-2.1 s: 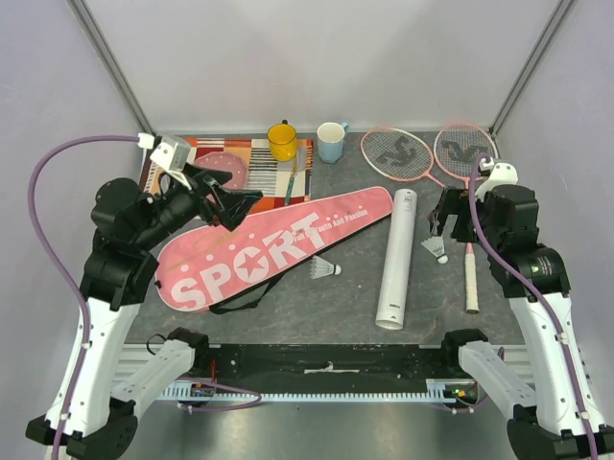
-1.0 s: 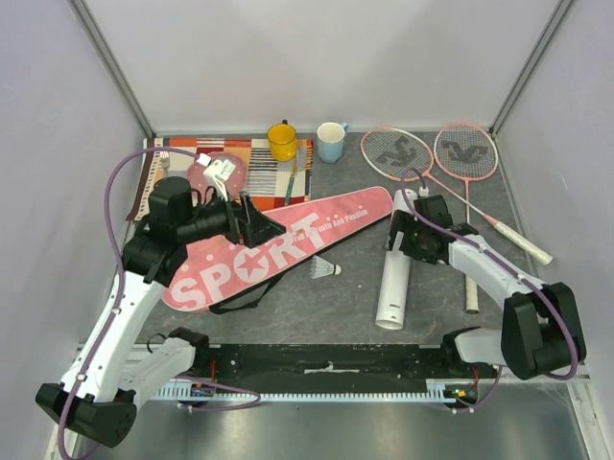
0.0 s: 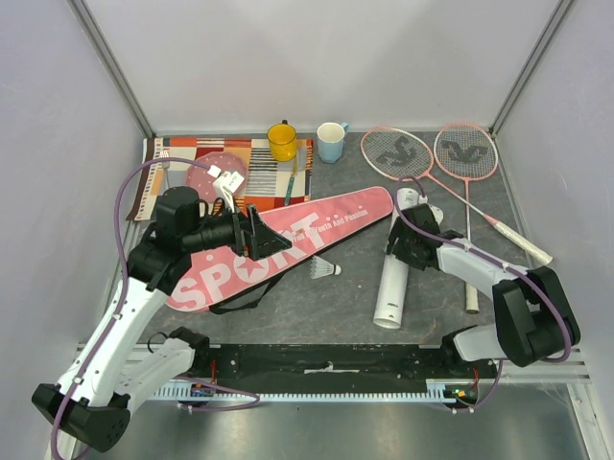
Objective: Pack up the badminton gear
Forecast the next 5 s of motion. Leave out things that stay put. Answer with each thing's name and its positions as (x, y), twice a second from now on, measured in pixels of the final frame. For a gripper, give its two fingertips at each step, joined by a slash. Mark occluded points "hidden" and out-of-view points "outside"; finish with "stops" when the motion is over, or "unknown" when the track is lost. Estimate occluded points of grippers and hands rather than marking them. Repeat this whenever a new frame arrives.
white shuttlecock tube: (396, 259) (373, 225) (339, 214) (315, 231) (297, 239) (293, 235) (296, 228) (298, 204) stops
clear round tube lid: (387, 323) (397, 295) (390, 282) (372, 297) (351, 309) (355, 298) (372, 277) (386, 228) (388, 219) (389, 210) (388, 216)
robot's left gripper: (273, 234)/(290, 243) (263, 224)/(284, 232) (274, 218)/(287, 212) (290, 226)/(305, 219) (283, 220)/(295, 214) (274, 218)/(285, 208) (274, 215)/(277, 198) (274, 202)/(270, 180) (275, 195)/(268, 172) (275, 195)/(268, 174) (275, 199)/(267, 178)
robot's right gripper: (385, 251)/(407, 261) (374, 213)/(399, 212) (328, 229)/(344, 212) (304, 245)/(318, 228) (287, 254)/(304, 238) (297, 249)/(323, 234) (354, 260)/(376, 257) (352, 259)/(367, 253) (350, 238)/(363, 231) (354, 210)/(368, 207) (356, 200)/(366, 200)

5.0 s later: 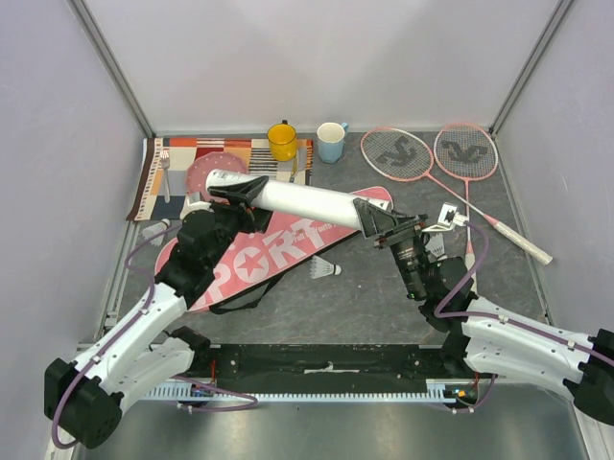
white shuttlecock tube: (298, 200) (314, 215) (331, 241) (329, 246) (324, 249) (323, 252) (319, 255) (310, 263) (304, 267) stops
clear round tube lid: (388, 217) (389, 203) (377, 204) (371, 207) (366, 210) (365, 210) (362, 214) (355, 222) (349, 226) stops
robot's left gripper: (275, 199)/(267, 178) (287, 235)/(286, 210) (282, 301)/(288, 291) (288, 240)/(306, 266) (313, 241)/(327, 274) (324, 239)/(337, 268) (326, 243)/(337, 268) (311, 251)/(322, 276) (305, 256)/(315, 281) stops
robot's right gripper: (356, 200)/(366, 200) (357, 191)/(372, 192) (346, 205)/(369, 201) (342, 210)/(364, 204) (338, 212)/(360, 206) (336, 213)/(358, 208) (334, 215)/(358, 208) (379, 227)/(409, 212) (340, 243)/(351, 232) (339, 245)/(346, 238) (335, 243)/(340, 238)

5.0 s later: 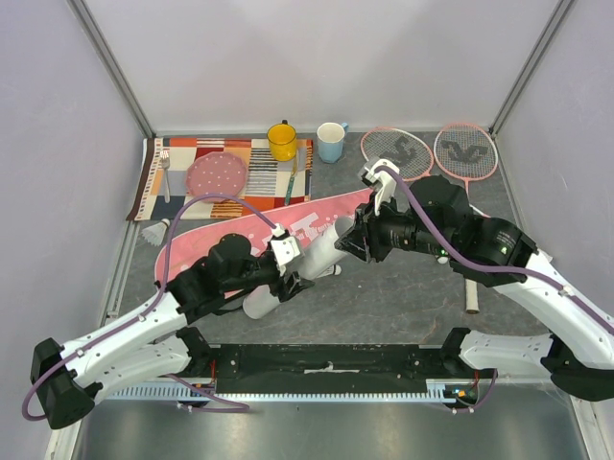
white shuttlecock tube: (300, 267) (299, 267) (302, 266) (303, 267) (303, 269) (299, 266) (294, 262) (281, 260) (261, 262) (249, 266) (251, 266)
clear round tube lid: (345, 228) (344, 229) (358, 231) (364, 225) (372, 217) (385, 240) (399, 270) (408, 287) stops
robot's left gripper: (304, 257)/(314, 282) (303, 257)/(313, 283) (307, 254)/(317, 280) (308, 252)/(318, 278) (307, 255)/(316, 281) (301, 256)/(312, 282) (291, 248)/(304, 274) (285, 247)/(299, 273) (253, 251)/(270, 275) (247, 254)/(265, 277) (247, 254)/(265, 277)
robot's right gripper: (335, 244)/(340, 238) (337, 239)/(337, 239) (352, 237)/(352, 237) (354, 233)/(354, 233) (365, 225)/(365, 225) (400, 219)/(400, 219) (401, 278)/(401, 278) (373, 276)/(399, 277) (312, 259)/(340, 260) (321, 262)/(337, 262) (336, 259)/(336, 259)

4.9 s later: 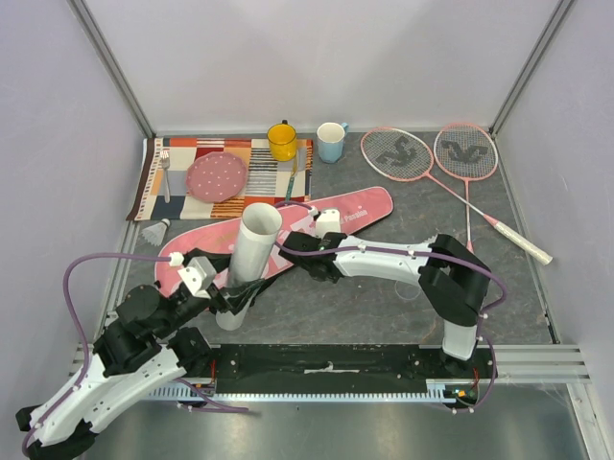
white shuttlecock tube: (248, 265) (267, 268) (280, 269) (282, 272) stops
white shuttlecock: hidden (379, 230) (361, 206) (336, 233) (330, 234) hidden hidden hidden hidden hidden hidden
white shuttlecock: hidden hidden (436, 248) (436, 248) (436, 248) (436, 248) (436, 248) (435, 248) (434, 249) (392, 213) (362, 209)
robot's left gripper: (247, 254)/(265, 277) (266, 256)/(282, 279) (281, 258)/(294, 283) (286, 262)/(296, 289) stops
robot's right gripper: (333, 261)/(333, 261) (387, 230)/(387, 230) (364, 197)/(364, 197) (341, 225)/(341, 225) (325, 232)/(331, 228) (389, 192)/(426, 190) (423, 219)/(456, 230) (424, 225)/(441, 234) (435, 243)/(440, 245) (402, 212)/(402, 212) (367, 200)/(367, 200)

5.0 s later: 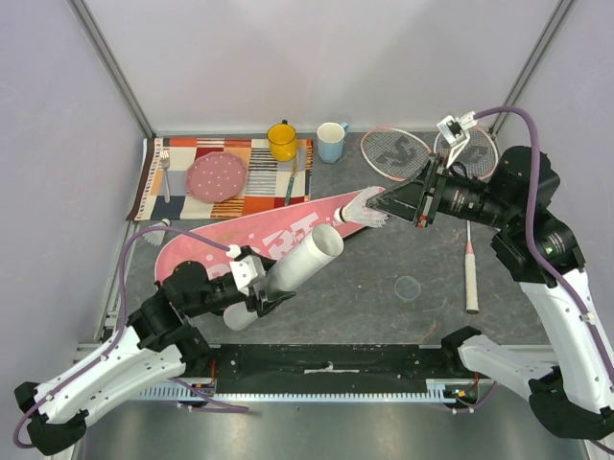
white shuttlecock tube: (284, 276) (285, 275) (285, 274) (291, 269) (297, 263) (305, 254) (321, 244) (337, 233) (349, 235) (354, 242) (362, 243)
white shuttlecock: (363, 208) (339, 231) (331, 234) hidden hidden hidden hidden hidden hidden hidden hidden
robot's left gripper: (286, 264)/(296, 291) (287, 265)/(297, 291) (287, 263)/(297, 290) (290, 259)/(301, 285) (301, 253)/(312, 274) (301, 246)/(314, 266) (295, 248)/(309, 265) (245, 254)/(267, 264) (220, 193)/(247, 182) (140, 243)/(155, 217) (138, 241)/(145, 224)
robot's right gripper: (368, 199)/(368, 199) (343, 223)/(343, 223) (326, 234)/(344, 219) (350, 250)/(366, 227) (319, 236)/(334, 212) (294, 235)/(313, 215) (291, 231)/(307, 219) (335, 213)/(357, 204) (357, 222)/(381, 212) (346, 233)/(368, 219) (359, 233)/(380, 217)

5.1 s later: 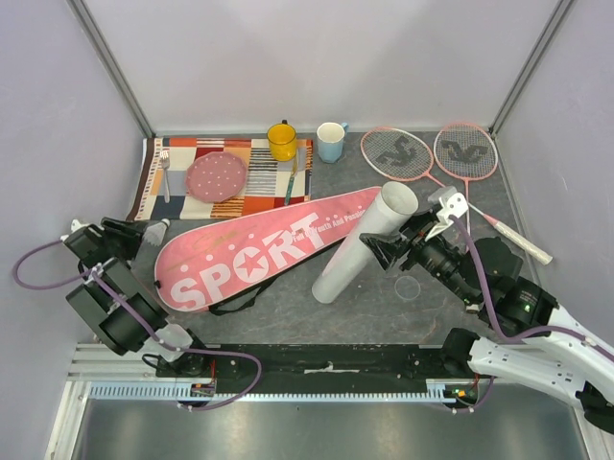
white shuttlecock tube: (366, 241) (364, 242) (364, 242) (365, 243) (361, 248) (359, 253) (353, 255) (349, 255) (347, 254) (346, 254) (334, 246)
white shuttlecock: (156, 232) (158, 232) (160, 225) (197, 193) (265, 177) (281, 218) (291, 224) (308, 222) hidden (339, 215) (361, 196)
robot's left gripper: (141, 238)/(145, 224) (158, 233)/(162, 221) (162, 229)/(163, 224) (184, 181)/(184, 181) (276, 191)/(276, 191) (274, 229)/(274, 229) (287, 234)/(287, 234) (309, 231)/(309, 231) (310, 219)/(325, 243) (257, 221)/(280, 251) (309, 234)/(329, 261)
robot's right gripper: (361, 233)/(383, 216) (359, 233)/(380, 217) (358, 233)/(379, 217) (355, 234)/(377, 214) (348, 247)/(364, 222) (339, 252)/(351, 226) (330, 254)/(341, 227) (327, 256)/(338, 229) (330, 257)/(340, 229) (334, 250)/(350, 225) (331, 232)/(351, 217)

